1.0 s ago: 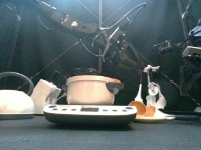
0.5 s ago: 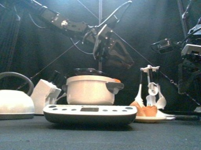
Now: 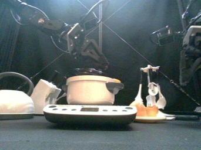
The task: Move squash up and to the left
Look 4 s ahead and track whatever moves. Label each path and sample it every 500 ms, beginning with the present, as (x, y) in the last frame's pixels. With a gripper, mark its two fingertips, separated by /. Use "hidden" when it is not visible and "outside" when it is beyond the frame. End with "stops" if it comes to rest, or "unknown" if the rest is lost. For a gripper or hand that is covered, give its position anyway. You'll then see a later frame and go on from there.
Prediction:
yellow-orange squash: hidden hidden hidden hidden hidden hidden (199, 97) (188, 97) (183, 99)
left gripper: (108, 65)/(105, 70) (89, 65)/(86, 69) (80, 66)/(77, 69) (79, 67)/(76, 71) (76, 70)/(73, 73) (75, 71)/(72, 74) (74, 71)/(71, 74) (72, 72)/(69, 75) (73, 72)/(70, 75)
right gripper: (182, 85)/(186, 85) outside outside outside outside outside (198, 79)/(200, 82) (181, 78)/(198, 81) (176, 81)/(195, 84)

